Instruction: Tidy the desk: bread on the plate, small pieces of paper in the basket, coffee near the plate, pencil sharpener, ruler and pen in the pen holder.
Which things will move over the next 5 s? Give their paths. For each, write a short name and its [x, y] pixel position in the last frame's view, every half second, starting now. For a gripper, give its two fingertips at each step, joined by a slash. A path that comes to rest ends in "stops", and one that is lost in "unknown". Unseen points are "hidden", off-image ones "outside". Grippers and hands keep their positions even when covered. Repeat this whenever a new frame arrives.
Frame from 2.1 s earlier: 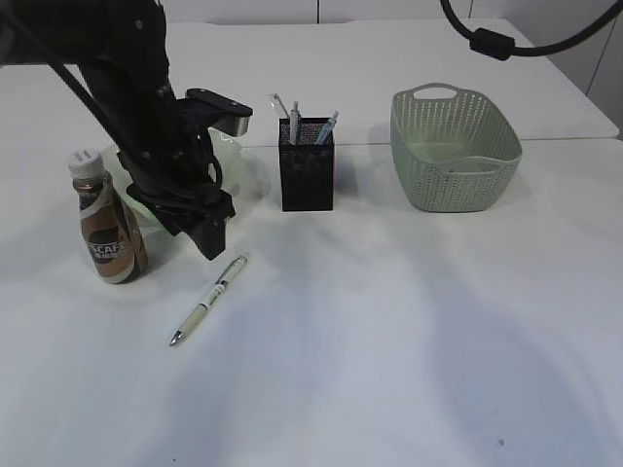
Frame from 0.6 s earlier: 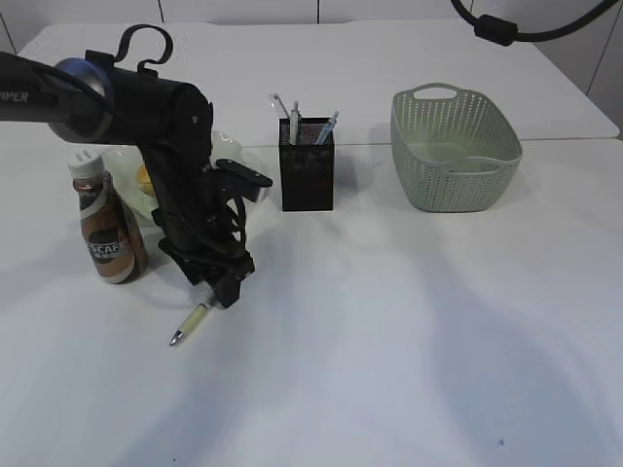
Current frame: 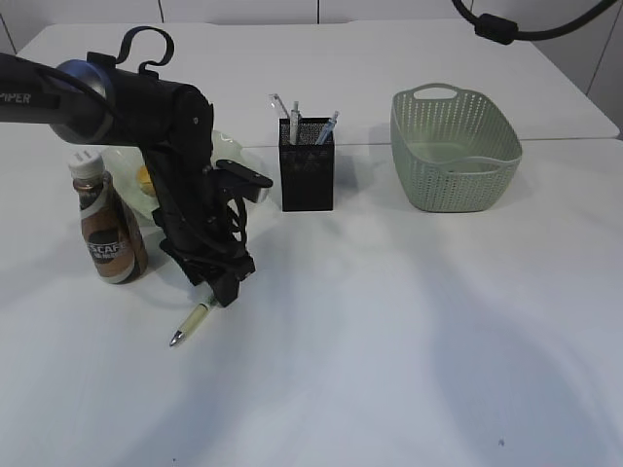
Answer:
cream ballpoint pen: [209, 300] [208, 299] [204, 296] [222, 283] [242, 253] [256, 214] [266, 159] [270, 82] [275, 21] [293, 0] [310, 14]
robot's left gripper: [207, 283]/[231, 299] [208, 290]/[222, 300] [210, 297]/[214, 300] [232, 283]/[236, 285] [248, 253]/[251, 255] [266, 217]/[270, 218] [272, 159]/[276, 160] [275, 78]/[280, 79] outside outside [312, 4]/[317, 5]

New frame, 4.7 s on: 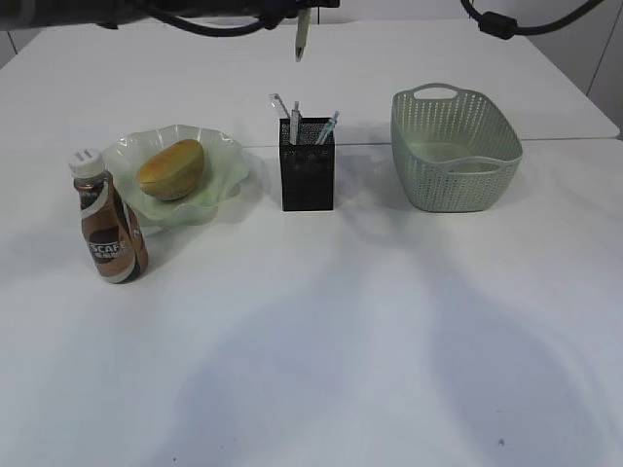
cream ballpoint pen: [306, 0] [313, 24] [314, 47] [316, 72] [316, 89] [317, 93] [317, 97] [317, 110] [316, 135] stops
robot's left gripper: outside [313, 17]/[318, 18] [315, 42]/[320, 43] [317, 70]/[321, 71] [318, 85]/[322, 86] [317, 90]/[322, 90] [317, 92]/[322, 93] [312, 91]/[327, 94] [312, 95]/[329, 98] [314, 92]/[331, 96] [311, 44]/[329, 50]

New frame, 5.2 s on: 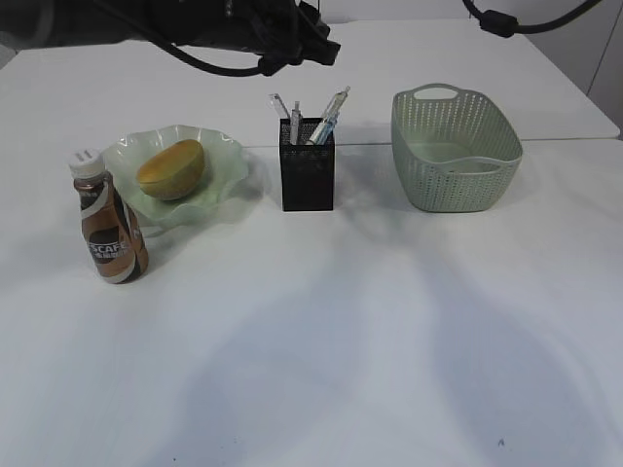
robot's left gripper: [304, 23]/[323, 31] [225, 9]/[244, 17] outside/[127, 5] [5, 30]/[31, 35] outside outside stops

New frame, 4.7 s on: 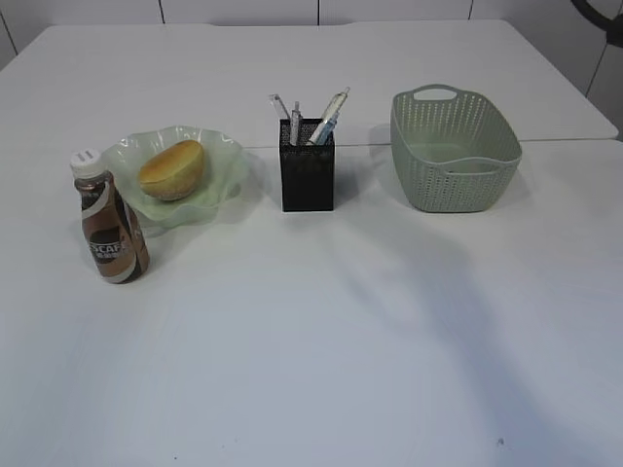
robot's right gripper: outside outside outside outside [417, 1]/outside [430, 23]/[452, 13] [473, 42]/[497, 33] [482, 103]/[507, 93] [524, 121]/[553, 114] [573, 181]/[606, 173] outside

